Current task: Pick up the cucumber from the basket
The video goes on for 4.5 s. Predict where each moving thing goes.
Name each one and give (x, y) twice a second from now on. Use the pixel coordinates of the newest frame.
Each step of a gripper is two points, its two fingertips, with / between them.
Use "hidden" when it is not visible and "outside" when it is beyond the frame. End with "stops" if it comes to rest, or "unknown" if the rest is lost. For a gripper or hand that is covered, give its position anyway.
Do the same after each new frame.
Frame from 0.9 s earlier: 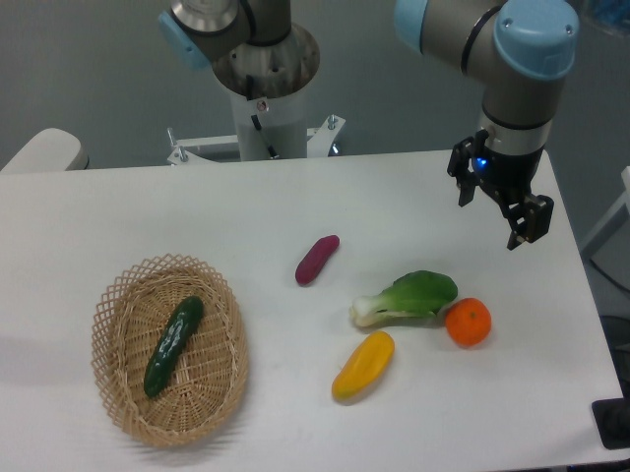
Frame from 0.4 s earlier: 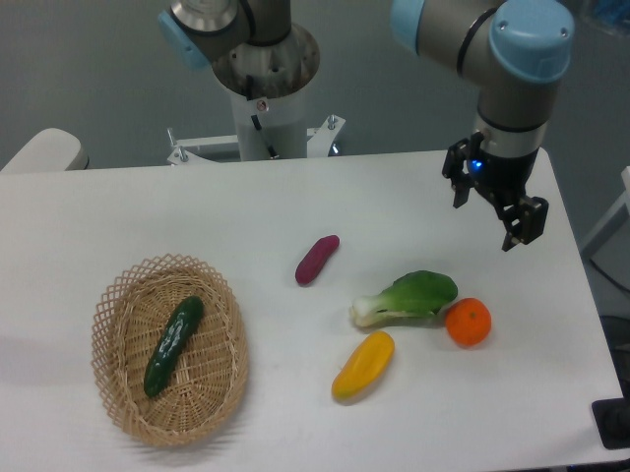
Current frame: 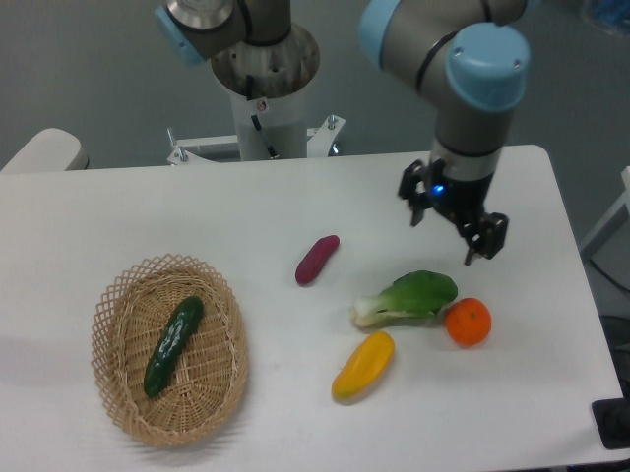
dark green cucumber: (173, 346) (173, 346) (173, 346) (173, 346) (173, 346) (173, 346) (173, 346) (172, 348) (198, 359) (310, 337)
gripper: (469, 260)/(421, 223) (395, 278)/(336, 258) (301, 288)/(243, 273) (235, 305)/(182, 286) (209, 323)/(160, 303) (206, 335)/(158, 316) (204, 335)/(160, 317) (188, 333)/(175, 328) (190, 340)/(178, 335) (324, 330)/(311, 324)

